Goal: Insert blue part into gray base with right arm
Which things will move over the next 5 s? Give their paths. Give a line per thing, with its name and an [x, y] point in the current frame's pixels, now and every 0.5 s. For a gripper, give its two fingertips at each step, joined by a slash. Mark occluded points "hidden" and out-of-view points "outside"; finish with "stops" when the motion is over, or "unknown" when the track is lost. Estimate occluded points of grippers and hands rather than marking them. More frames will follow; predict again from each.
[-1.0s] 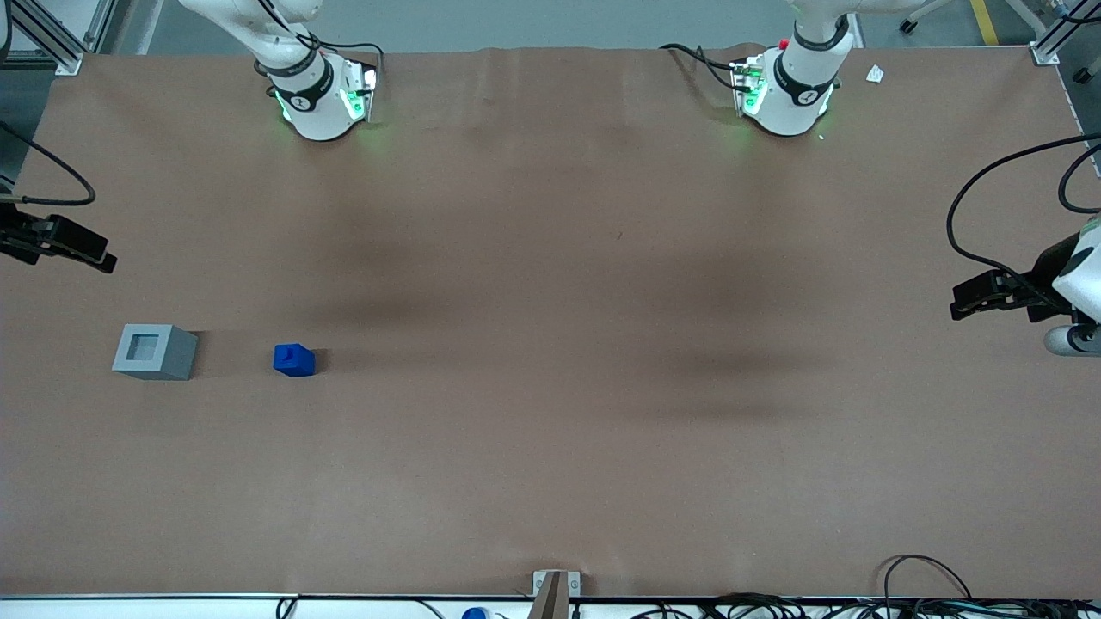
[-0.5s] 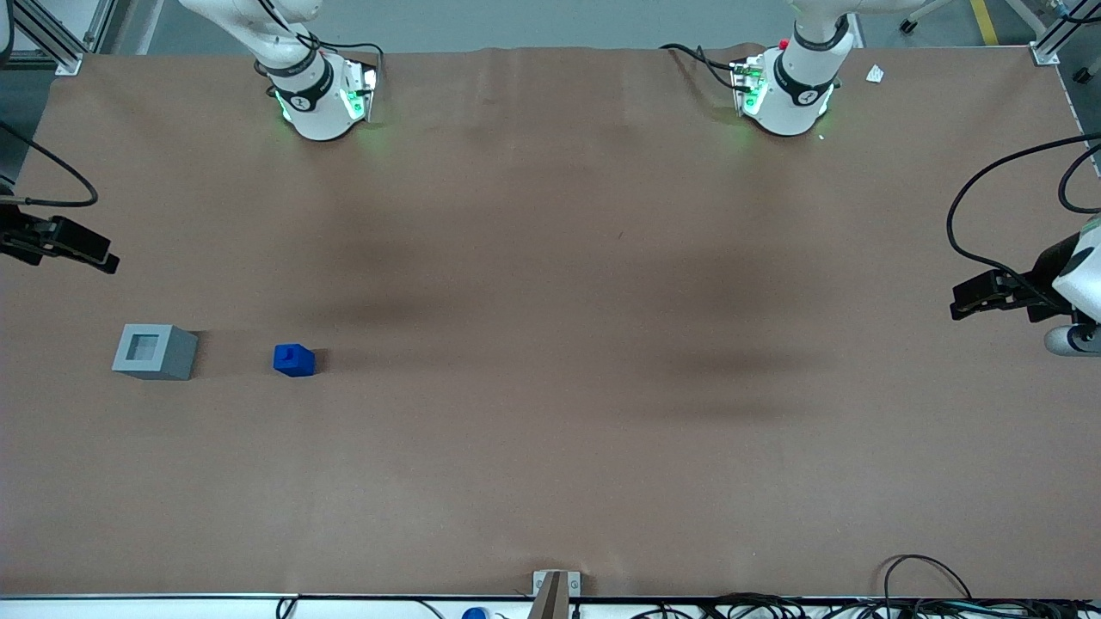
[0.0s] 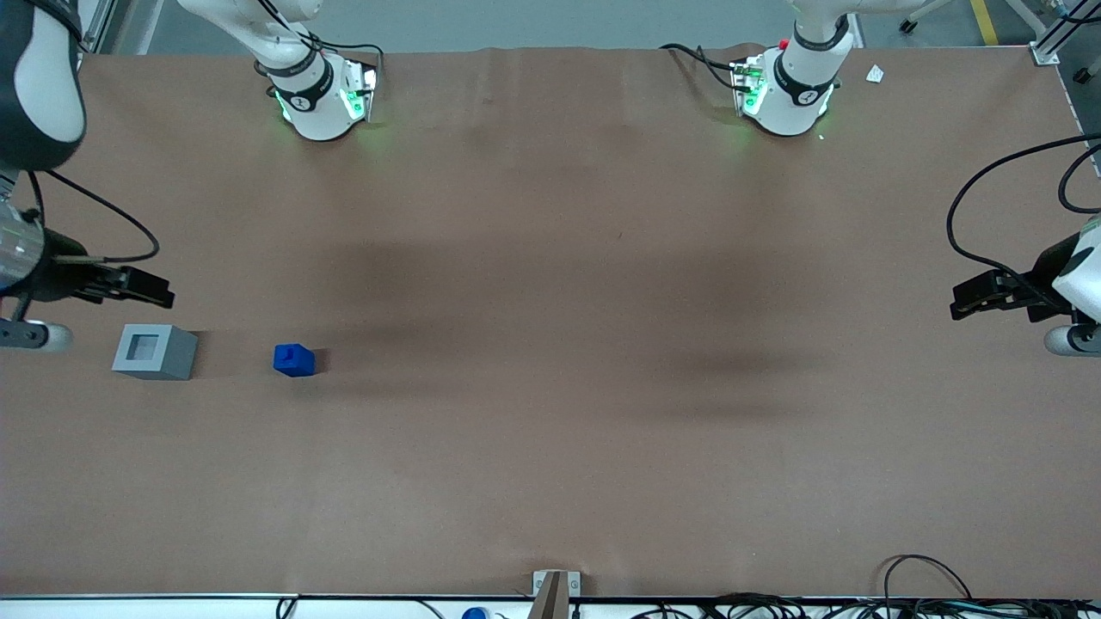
blue part: [294, 359] [294, 359] [294, 359] [294, 359] [294, 359] [294, 359] [292, 360] [283, 360] [252, 360] [169, 355] [123, 344]
gripper: [108, 298]/[171, 302] [169, 331]/[225, 333] [216, 341]/[267, 346] [249, 347]/[296, 350] [264, 354]/[309, 353] [272, 354]/[313, 353] [271, 358]/[309, 356] [279, 358]/[303, 358] [240, 356]/[265, 357] [143, 352]/[170, 353] [101, 344]/[128, 343]

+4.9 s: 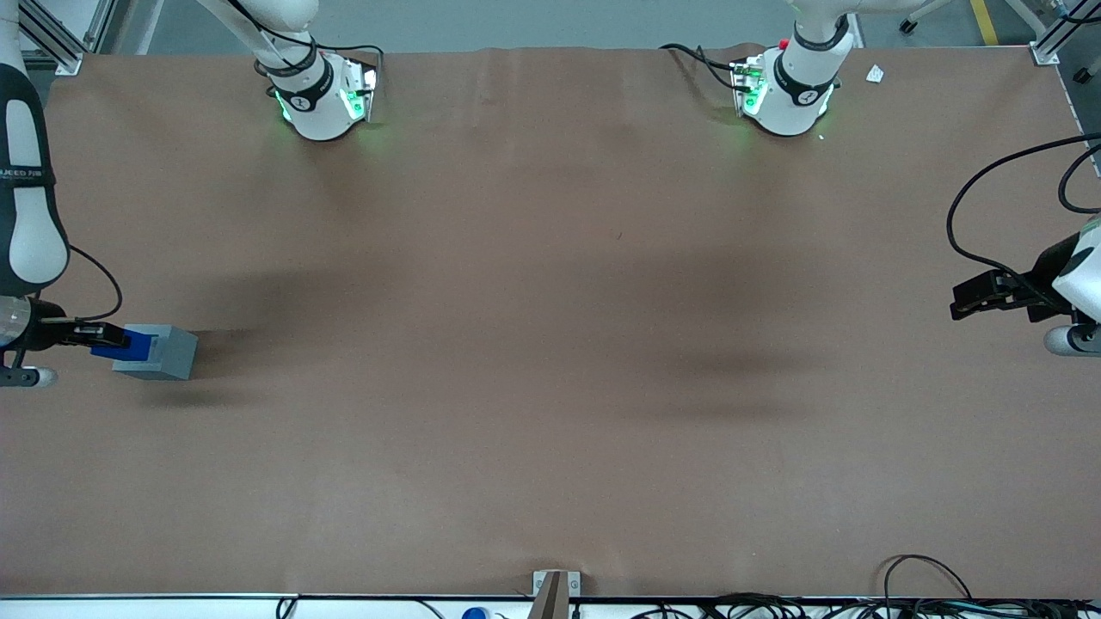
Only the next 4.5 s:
gripper: [103, 343]/[129, 343] [107, 342]/[133, 341] [106, 339]/[131, 339] [110, 337]/[135, 337] [108, 342]/[134, 342] [113, 343]/[138, 343] [102, 341]/[149, 342] [59, 339]/[113, 338] [46, 292]/[110, 293] [86, 267]/[154, 268]

